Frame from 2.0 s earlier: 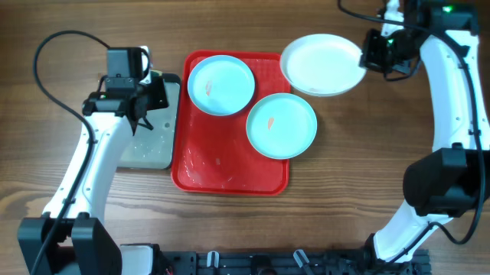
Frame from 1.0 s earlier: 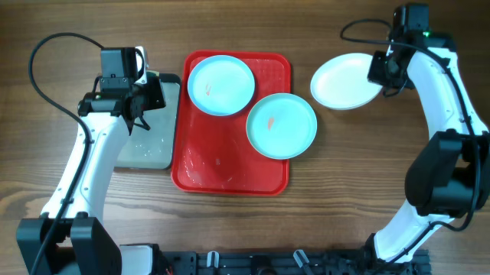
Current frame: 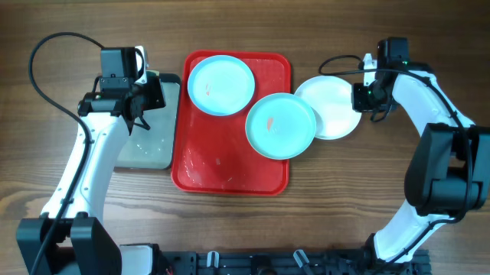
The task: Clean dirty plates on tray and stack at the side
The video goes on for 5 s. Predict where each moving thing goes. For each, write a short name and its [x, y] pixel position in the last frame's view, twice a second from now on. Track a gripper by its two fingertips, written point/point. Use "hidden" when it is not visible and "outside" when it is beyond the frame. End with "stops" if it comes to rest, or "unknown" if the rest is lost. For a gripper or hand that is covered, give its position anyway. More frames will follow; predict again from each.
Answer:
mint green plate: [280, 126] [280, 126] [280, 126] [278, 130] [275, 134] [250, 143] [230, 144] [223, 148] stops
yellow and green sponge: [151, 79] [151, 79] [151, 79] [151, 81] [152, 82] [158, 92] [170, 110] [178, 116] [186, 126] [195, 137] [201, 145]
robot's left gripper: [151, 90]/[151, 90] [151, 91]/[152, 91] [151, 91]/[152, 91] [151, 92]/[152, 92] [152, 94]/[152, 94] [159, 95]/[159, 95] [168, 106]/[168, 106] [174, 115]/[174, 115] [195, 123]/[195, 123] [202, 135]/[202, 135] [203, 143]/[203, 143]
robot's right gripper: [356, 106]/[362, 106] [341, 103]/[352, 105] [314, 120]/[325, 121] [309, 124]/[318, 124] [307, 132]/[307, 132] [276, 139]/[276, 139] [260, 142]/[260, 142] [257, 146]/[257, 146] stops

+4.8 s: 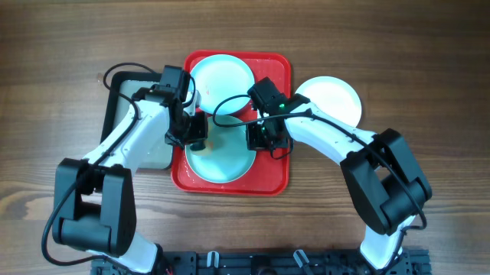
yellow and green sponge: [200, 144] [203, 147] [206, 150] [207, 151] [208, 152] [215, 154] [224, 156] [236, 156] [232, 152] [225, 149] [216, 149]
robot's left gripper: [202, 138]/[202, 138] [205, 143]/[205, 143] [207, 143]/[207, 143] [207, 143]/[207, 143] [208, 143]/[209, 143] [214, 146]/[214, 146] [230, 153]/[230, 153] [239, 151]/[239, 151] [232, 146]/[232, 146] [224, 142]/[224, 142] [212, 143]/[212, 143]

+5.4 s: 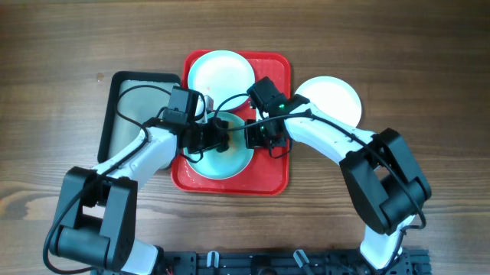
yellow and green sponge: [227, 142] [233, 134] [238, 136] [238, 141] [238, 146] [235, 149] [219, 142] [194, 127] hidden hidden [162, 117]
robot's left gripper: [227, 138]/[227, 138] [233, 134]/[233, 134] [240, 138]/[240, 138] [243, 146]/[243, 146] [239, 148]/[239, 148] [233, 149]/[234, 149] [214, 147]/[214, 147] [191, 127]/[191, 127] [156, 122]/[156, 121] [150, 125]/[150, 125] [161, 119]/[161, 119]

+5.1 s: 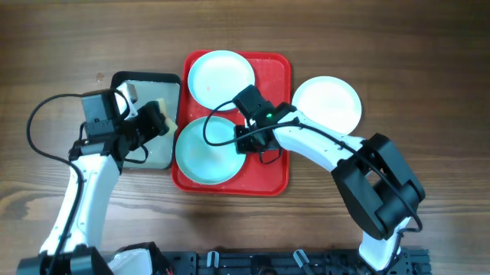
mint green plate: [211, 150] [213, 115] [208, 103] [201, 110] [200, 112] [201, 108] [203, 102] [197, 111] [200, 119] [260, 99] [328, 79]
yellow and green sponge: [162, 117] [156, 106] [143, 111] [138, 114] stops
robot's left gripper: [162, 117]/[162, 117] [158, 108]/[158, 108] [146, 114]/[146, 114] [138, 117]/[138, 117] stops
robot's right gripper: [244, 146]/[244, 146] [250, 109]/[250, 109] [250, 91]/[250, 91] [228, 104]/[228, 104] [228, 106]/[228, 106] [224, 105]/[225, 105] [229, 98]/[229, 98] [221, 106]/[221, 106] [226, 107]/[226, 107] [289, 78]/[289, 78] [368, 87]/[368, 87]

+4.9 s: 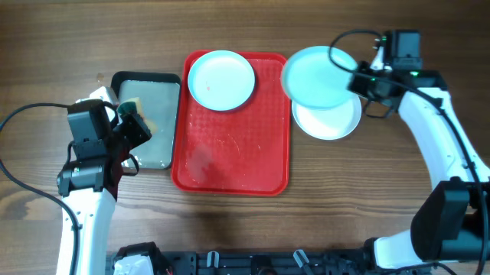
mint green plate: [319, 77] [334, 89] [331, 96] [328, 101] [325, 106] stops
robot's right gripper: [359, 84]/[359, 84] [371, 93]/[371, 93] [364, 106]/[364, 106] [364, 114]/[364, 114] [357, 116]/[359, 117] [348, 113]/[366, 122] [305, 105]/[322, 108] [264, 79]/[283, 80] [252, 81]/[269, 82] [243, 81]/[260, 82] [251, 84]/[254, 84]

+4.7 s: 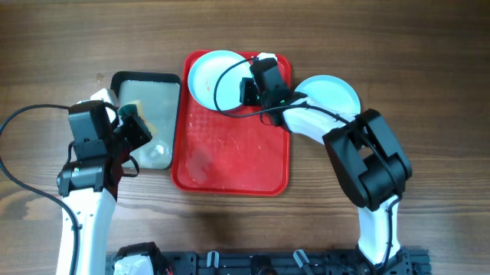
light blue plate: [221, 80] [221, 82] [221, 89] [229, 112] stops
yellow and green sponge: [138, 118] [138, 118] [138, 118] [138, 118] [138, 118] [138, 119] [138, 120] [139, 120] [139, 120] [159, 104] [202, 115]
robot's left gripper: [139, 121]/[139, 121] [139, 121]/[139, 121] [139, 122]/[140, 121] [139, 122]/[140, 121] [139, 122]/[140, 121] [139, 122]/[140, 122] [139, 122]/[140, 122] [140, 123]/[140, 123] [142, 123]/[142, 123] [164, 91]/[164, 91] [204, 108]/[204, 108]
robot's right gripper: [242, 84]/[258, 85] [252, 84]/[254, 84] [254, 87]/[254, 87] [260, 112]/[261, 112] [251, 111]/[262, 111] [252, 102]/[265, 100] [259, 106]/[259, 106] [262, 113]/[263, 113] [256, 112]/[269, 112] stops

